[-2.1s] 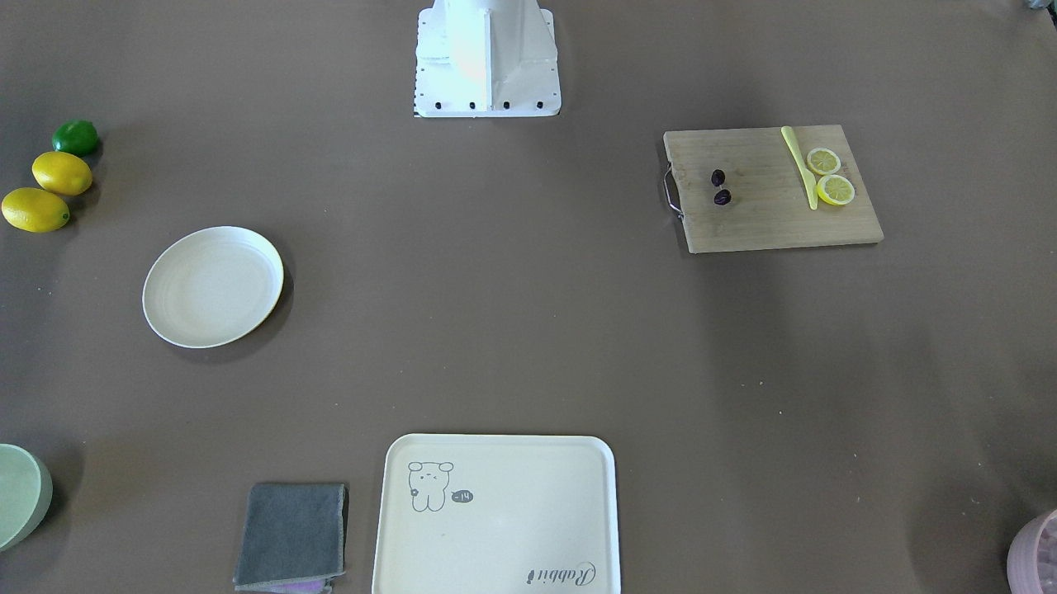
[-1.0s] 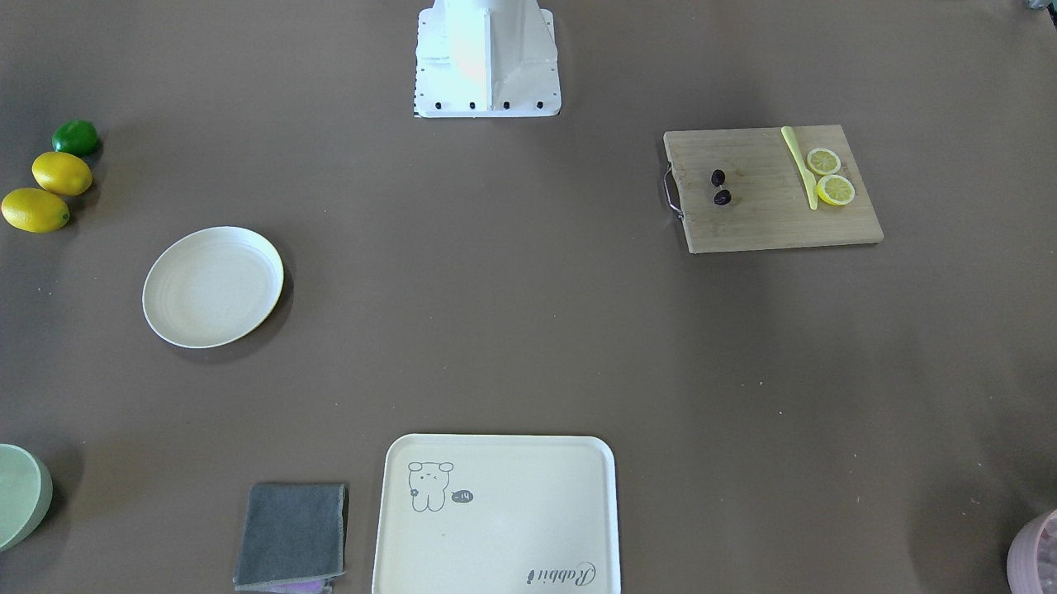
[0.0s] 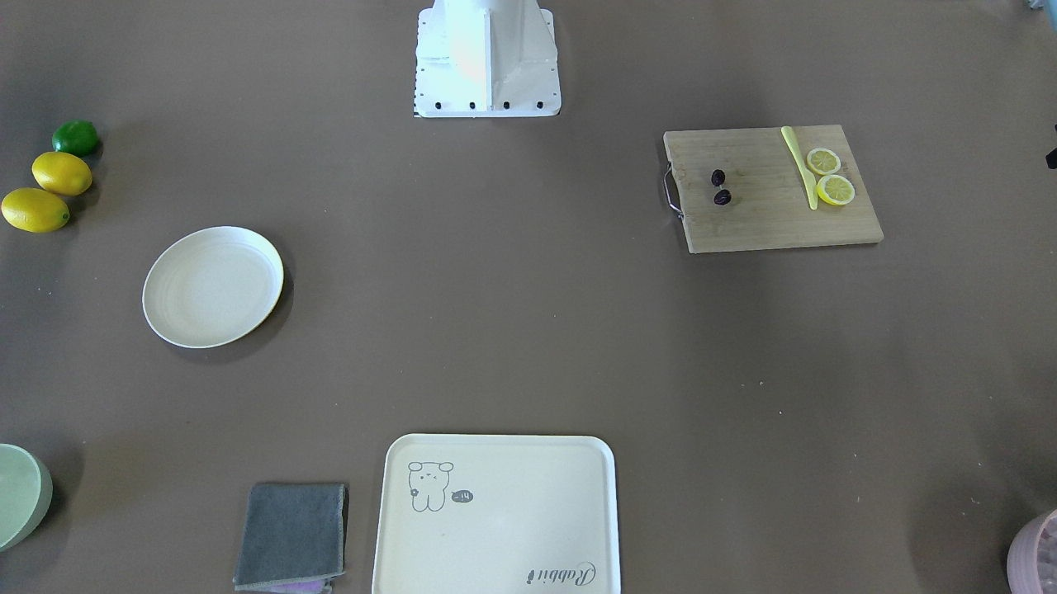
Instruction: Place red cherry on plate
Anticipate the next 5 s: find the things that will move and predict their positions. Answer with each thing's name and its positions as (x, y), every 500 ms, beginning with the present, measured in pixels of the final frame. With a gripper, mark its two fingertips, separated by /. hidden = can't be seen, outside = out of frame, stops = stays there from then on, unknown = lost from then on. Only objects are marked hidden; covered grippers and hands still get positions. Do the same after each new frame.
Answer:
robot's left gripper: outside/(1052, 165) outside/(1045, 164) outside/(1043, 165) outside/(1043, 166) outside/(1044, 170) outside/(1038, 172) outside/(1034, 173) stops
robot's right gripper: outside outside outside outside outside (68, 245)/(12, 272) (118, 271)/(60, 286) (143, 306)/(86, 318) (160, 315)/(111, 324) (176, 306)/(139, 313) (176, 299)/(172, 300)

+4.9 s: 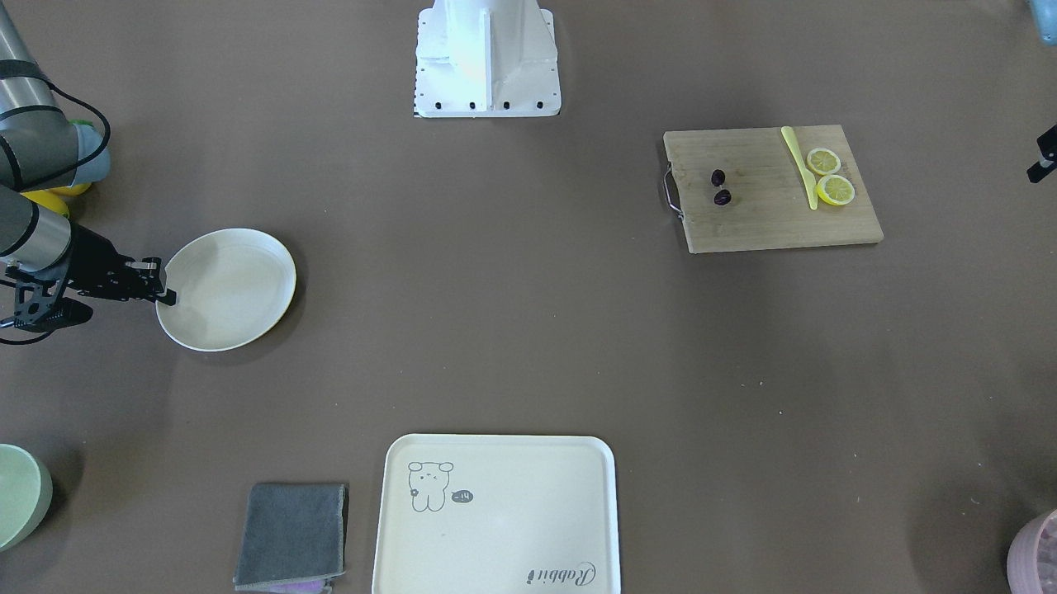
round white plate: (226, 289) (272, 283) (361, 268) (413, 258) (458, 249) (468, 249) (478, 248) (487, 248) stops
pair of dark red cherries: (720, 188) (720, 188) (720, 188) (720, 188) (720, 188) (720, 188) (720, 188) (720, 188) (722, 191) (711, 194) (658, 199)
robot's left gripper: outside/(1033, 179) (1042, 208)/(982, 199) (926, 216)/(874, 214) (811, 199)/(765, 200) (772, 191)/(731, 192) (763, 189)/(724, 189) (754, 191)/(718, 190) (743, 190)/(717, 190) (736, 189)/(716, 190) (727, 192)/(723, 192) (694, 188)/(690, 188)
robot's right gripper: (175, 300)/(170, 301) (198, 291)/(194, 292) (309, 269)/(306, 269) (389, 253)/(386, 253) (403, 248)/(401, 248) (409, 247)/(406, 248) (425, 242)/(423, 242) (440, 234)/(421, 236) (445, 215)/(398, 221) (428, 211)/(380, 217) (375, 211)/(328, 216)

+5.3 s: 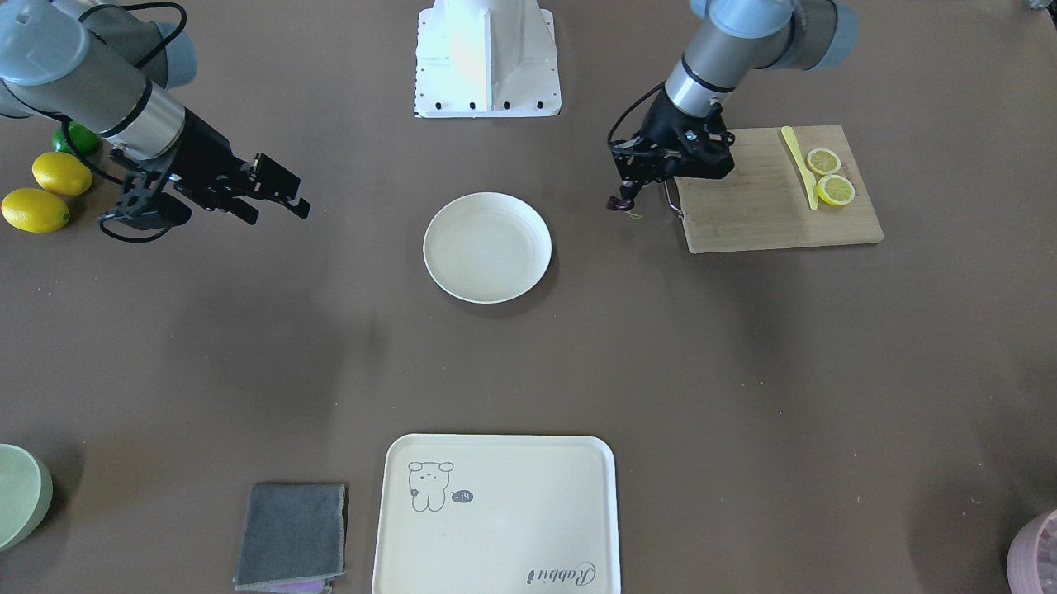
pair of dark red cherries: (621, 203) (564, 223) (508, 242) (498, 247) stops
robot's left gripper: (630, 195)/(627, 195) (534, 193)/(531, 193) (506, 197)/(495, 197) (596, 223)/(541, 226) (777, 261)/(715, 258) (977, 259)/(911, 238) (1051, 233)/(985, 210) outside/(1009, 195) outside/(1012, 184) outside/(1020, 182) outside/(1022, 180)
robot's right gripper: (307, 213)/(260, 220) (238, 218)/(189, 226) (195, 218)/(145, 228) (154, 227)/(102, 240) (56, 234)/outside outside outside outside outside outside outside

